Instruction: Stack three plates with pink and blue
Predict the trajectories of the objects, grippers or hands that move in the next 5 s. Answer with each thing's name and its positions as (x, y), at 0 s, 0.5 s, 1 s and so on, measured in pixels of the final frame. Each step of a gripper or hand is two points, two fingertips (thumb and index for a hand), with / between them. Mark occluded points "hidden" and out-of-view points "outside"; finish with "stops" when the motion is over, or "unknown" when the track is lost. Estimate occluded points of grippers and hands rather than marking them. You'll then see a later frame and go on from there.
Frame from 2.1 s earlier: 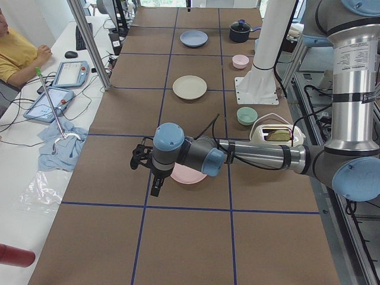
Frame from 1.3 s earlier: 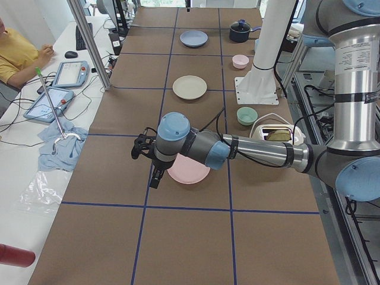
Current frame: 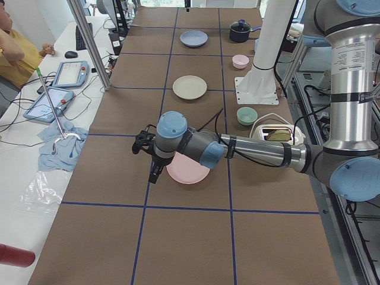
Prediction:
pink plate: (188, 167) (189, 165) (189, 163) (189, 161) (189, 159) (191, 153) (194, 147) (193, 118) (191, 90) (192, 82) (193, 82)
robot's left gripper: (155, 179)/(164, 161) (169, 188)/(175, 170) (178, 191)/(183, 173) (186, 192)/(190, 176) (189, 189)/(193, 175) (191, 183)/(192, 179) (189, 162)/(189, 161) (181, 128)/(181, 127) (189, 101)/(189, 100) (196, 93)/(195, 93) (194, 93)/(194, 92)

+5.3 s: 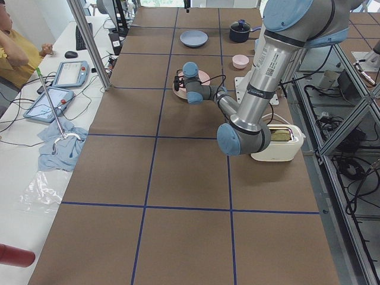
blue plate: (194, 39) (194, 39) (194, 39) (194, 39) (194, 39) (194, 39) (194, 39) (193, 39) (191, 39) (190, 45) (190, 58)
human hand on the left: outside outside outside outside outside (10, 21)/(16, 19) (38, 40)/(44, 40) (47, 46)/(53, 47) stops
robot's left gripper: (194, 93)/(194, 93) (192, 94)/(192, 92) (183, 94)/(183, 91) (176, 96)/(176, 92) (175, 96)/(175, 92) (175, 96)/(175, 92) (175, 96)/(175, 92) (175, 97)/(175, 92) (175, 97)/(175, 92) (174, 97)/(174, 92) (172, 99)/(172, 94)
robot's right gripper: (189, 12)/(187, 8) (189, 12)/(187, 8) (190, 16)/(188, 12) (192, 20)/(191, 17) (192, 26)/(192, 23) (192, 30)/(192, 27) (193, 32)/(192, 29) (193, 33)/(192, 32) (191, 32)/(191, 32) (189, 31)/(189, 31) (184, 42)/(185, 42)

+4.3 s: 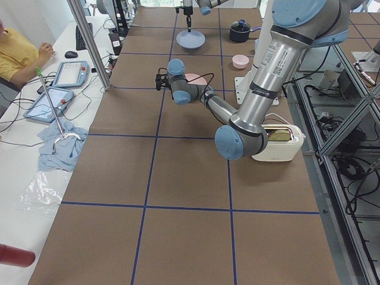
blue plate: (191, 39) (190, 52) (190, 65) (190, 74) (192, 78) (192, 80) (191, 82) stops
human hand on the left: (46, 45)/(52, 48) (47, 45)/(52, 48) (47, 46)/(52, 48) (47, 46)/(52, 49) (47, 46)/(53, 49) (47, 46)/(53, 49) (47, 45)/(52, 48) (46, 45)/(52, 48) (46, 45)/(52, 48) (37, 39)/(39, 39) (14, 26)/(10, 17)
robot's left gripper: (174, 97)/(175, 92) (173, 98)/(173, 93) (171, 101)/(171, 96) (171, 103)/(171, 98) (171, 103)/(171, 98) (171, 103)/(171, 98) (171, 103)/(171, 98) (171, 103)/(171, 98) (170, 104)/(171, 99) (168, 113)/(169, 108) (161, 136)/(163, 130)
robot's right gripper: (190, 31)/(190, 31) (186, 35)/(186, 35) (186, 54)/(186, 54) (194, 68)/(194, 68) (195, 70)/(195, 70) (195, 71)/(195, 71) (194, 71)/(194, 71) (193, 71)/(194, 70) (189, 66)/(192, 63) (184, 55)/(187, 51) (184, 34)/(185, 30)

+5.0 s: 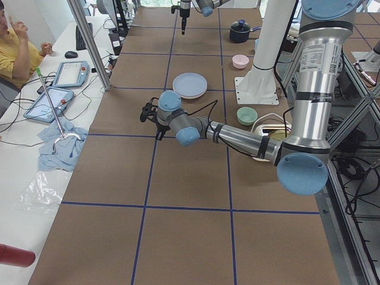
human hand on the left: (14, 26)/(10, 17) (23, 29)/(22, 23) (33, 32)/(35, 30) (41, 36)/(46, 37) (45, 44)/(50, 46) stops
robot's left gripper: (161, 136)/(163, 130) (152, 161)/(156, 155) (152, 168)/(155, 161) (148, 174)/(159, 158) (148, 188)/(160, 171) (152, 189)/(163, 171) (149, 188)/(159, 170) (147, 184)/(157, 166) stops
robot's right gripper: (184, 34)/(185, 30) (186, 12)/(186, 8) (188, 7)/(186, 3) (187, 7)/(186, 2) (188, 7)/(187, 2) stops

